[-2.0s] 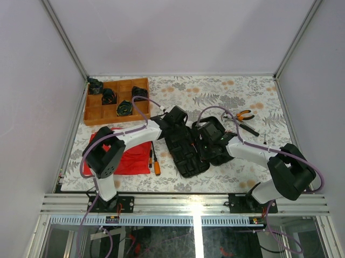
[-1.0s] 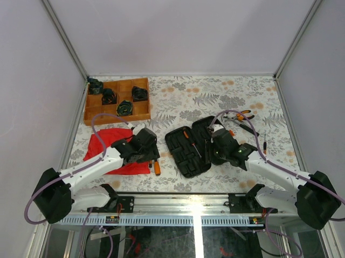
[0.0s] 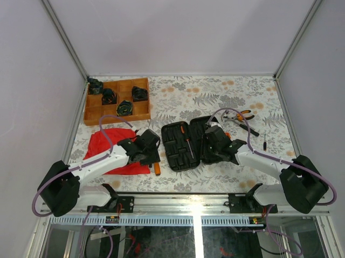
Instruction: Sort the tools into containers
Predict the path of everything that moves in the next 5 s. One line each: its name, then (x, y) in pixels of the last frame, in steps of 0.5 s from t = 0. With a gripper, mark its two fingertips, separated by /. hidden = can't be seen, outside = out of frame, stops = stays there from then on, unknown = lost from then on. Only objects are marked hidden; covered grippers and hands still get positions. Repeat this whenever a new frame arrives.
large orange-handled screwdriver: (156, 162) (156, 162) (156, 162) (160, 158) (165, 153) (171, 151) (177, 153) (185, 152) (194, 151) (197, 150) (198, 146)
robot's left gripper: (152, 162)/(159, 160) (155, 165)/(161, 164) (155, 168)/(160, 167) (156, 167)/(160, 166) (163, 155)/(167, 155) (173, 155)/(177, 155) (178, 157)/(181, 158) (175, 157)/(181, 157) (166, 152)/(176, 151) (156, 148)/(166, 145) (149, 145)/(159, 142)
robot's right gripper: (198, 154)/(203, 154) (198, 150)/(202, 150) (198, 150)/(202, 150) (198, 146)/(204, 146) (197, 144)/(204, 144) (181, 144)/(186, 146) (174, 147)/(177, 148) (178, 148)/(180, 149) (193, 145)/(196, 145) (194, 145)/(197, 145) (195, 139)/(198, 138)

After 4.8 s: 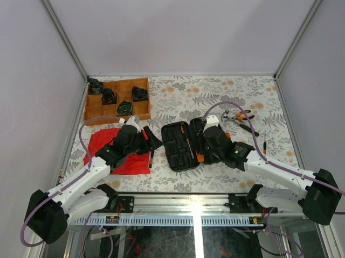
large orange-handled screwdriver: (198, 149) (197, 144) (191, 149) (187, 150) (185, 152) stops
robot's left gripper: (153, 147)/(163, 143) (145, 145)/(156, 141) (144, 146)/(155, 142) (144, 146)/(155, 142) (145, 147)/(155, 143) (145, 147)/(155, 143) (145, 148)/(156, 144) (147, 152)/(158, 148) (152, 152)/(162, 149) (159, 143)/(168, 140) (163, 133)/(175, 131)
robot's right gripper: (195, 144)/(198, 144) (194, 141)/(197, 140) (188, 148)/(190, 147) (183, 149)/(186, 149) (182, 151)/(184, 151) (180, 152)/(186, 151) (187, 148)/(192, 147) (194, 150)/(200, 149) (192, 156)/(197, 155) (193, 150)/(199, 149) (201, 139)/(218, 138)

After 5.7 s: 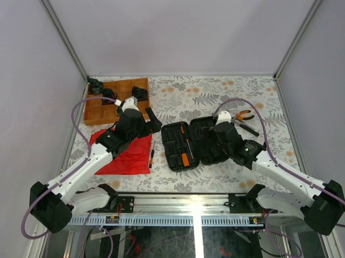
robot's left gripper: (144, 129)/(161, 123) (150, 131)/(167, 126) (157, 132)/(173, 127) (166, 133)/(182, 127) (169, 135)/(184, 130) (174, 138)/(186, 134) (176, 139)/(184, 135) stops
robot's right gripper: (202, 141)/(220, 138) (189, 150)/(204, 146) (182, 150)/(194, 147) (183, 150)/(191, 149) (184, 152)/(191, 151) (184, 154)/(190, 153) (184, 160)/(189, 159) (185, 161)/(188, 160) (184, 156)/(190, 155) (184, 155)/(188, 155) (185, 156)/(186, 156)

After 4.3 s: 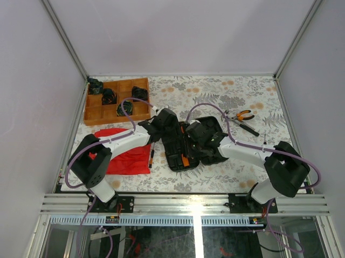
robot's left gripper: (175, 139)/(183, 136) (174, 139)/(182, 136) (173, 139)/(183, 136) (176, 138)/(181, 135) (179, 135)/(179, 135) (178, 134)/(178, 134) (174, 124)/(177, 123) (159, 138)/(162, 137) (159, 139)/(162, 138) (158, 143)/(161, 142) (163, 145)/(165, 145)
robot's right gripper: (184, 155)/(188, 154) (185, 156)/(187, 156) (185, 156)/(186, 156) (185, 156)/(186, 156) (185, 156)/(185, 156) (184, 156)/(184, 156) (185, 154)/(188, 153) (180, 148)/(182, 147) stops

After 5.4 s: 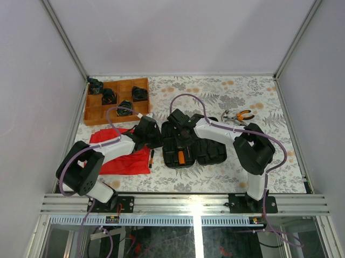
black tool case: (194, 142) (195, 144) (198, 147) stops
large orange-handled screwdriver: (181, 151) (183, 153) (188, 157) (192, 159) stops
thin orange and black screwdriver: (185, 139) (186, 140) (190, 143) (192, 145) stops
robot's left gripper: (164, 145)/(166, 144) (165, 145)/(167, 144) (171, 154)/(173, 154) (172, 162)/(175, 162) (166, 159)/(173, 158) (155, 153)/(166, 149) (158, 151)/(167, 148) (160, 151)/(169, 148) (164, 152)/(170, 149) (170, 153)/(174, 151) (171, 152)/(174, 151)
robot's right gripper: (181, 150)/(181, 150) (182, 151)/(182, 151) (188, 155)/(188, 155) (192, 154)/(194, 153) (191, 143)/(200, 140) (190, 142)/(201, 138) (189, 150)/(194, 149) (189, 154)/(191, 153) (189, 153)/(189, 153) (189, 154)/(189, 154) (190, 156)/(190, 156)

